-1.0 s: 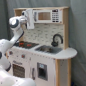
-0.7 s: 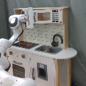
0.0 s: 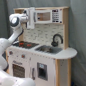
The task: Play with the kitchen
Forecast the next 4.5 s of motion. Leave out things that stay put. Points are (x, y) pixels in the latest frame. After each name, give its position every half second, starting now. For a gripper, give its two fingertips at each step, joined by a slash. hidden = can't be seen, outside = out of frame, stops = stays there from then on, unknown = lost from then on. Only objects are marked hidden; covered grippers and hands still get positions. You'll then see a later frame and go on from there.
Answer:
white toy microwave door: (46, 17) (46, 17) (46, 17) (46, 17) (47, 17) (47, 17) (47, 17) (47, 17) stops
gripper: (40, 18)/(40, 18) (40, 18)/(40, 18) (40, 18)/(40, 18) (41, 19)/(41, 19) (41, 19)/(41, 19) (41, 19)/(41, 19) (41, 19)/(41, 19) (40, 20)/(40, 20) (40, 20)/(40, 20) (38, 21)/(38, 21)

